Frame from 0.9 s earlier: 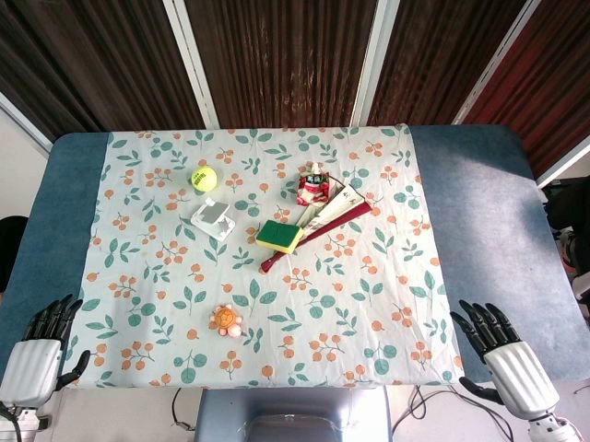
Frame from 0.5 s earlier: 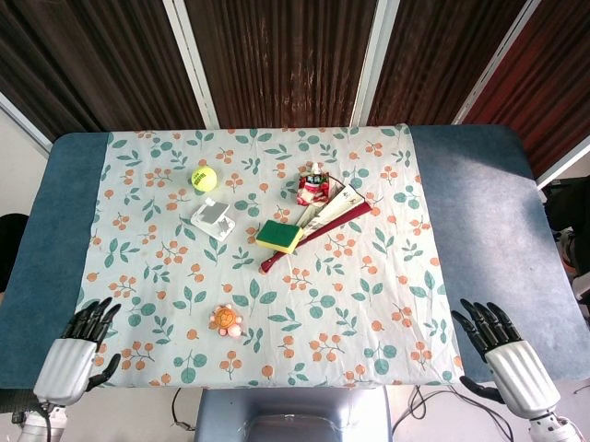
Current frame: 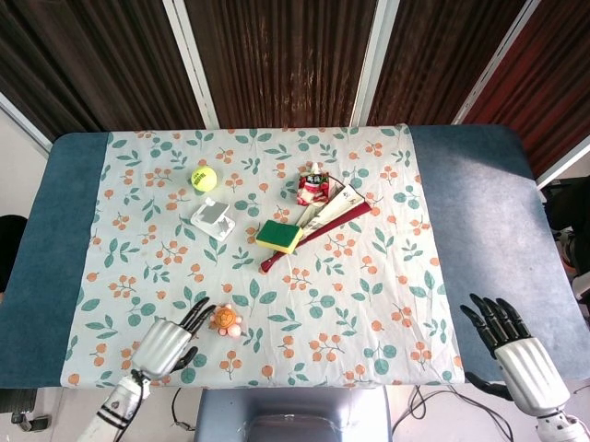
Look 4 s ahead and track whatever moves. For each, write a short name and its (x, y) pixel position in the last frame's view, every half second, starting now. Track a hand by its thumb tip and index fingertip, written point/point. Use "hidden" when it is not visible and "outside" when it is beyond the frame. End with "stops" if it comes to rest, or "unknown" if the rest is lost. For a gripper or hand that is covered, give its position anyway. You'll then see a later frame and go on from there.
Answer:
left robot hand: (195, 348)/(214, 307) (224, 343)/(245, 309) (221, 336)/(233, 312) (221, 329)/(229, 309) (222, 327)/(230, 306) (222, 327)/(230, 307) (224, 328)/(230, 309) (219, 333)/(235, 300) (154, 350)/(162, 305)
right robot hand: (466, 374)/(462, 307) (484, 376)/(489, 307) (484, 376)/(488, 307) (484, 377)/(488, 308) (484, 376)/(488, 307) (484, 376)/(488, 307) (483, 376)/(487, 307) (481, 376)/(482, 307) (474, 377)/(472, 310)

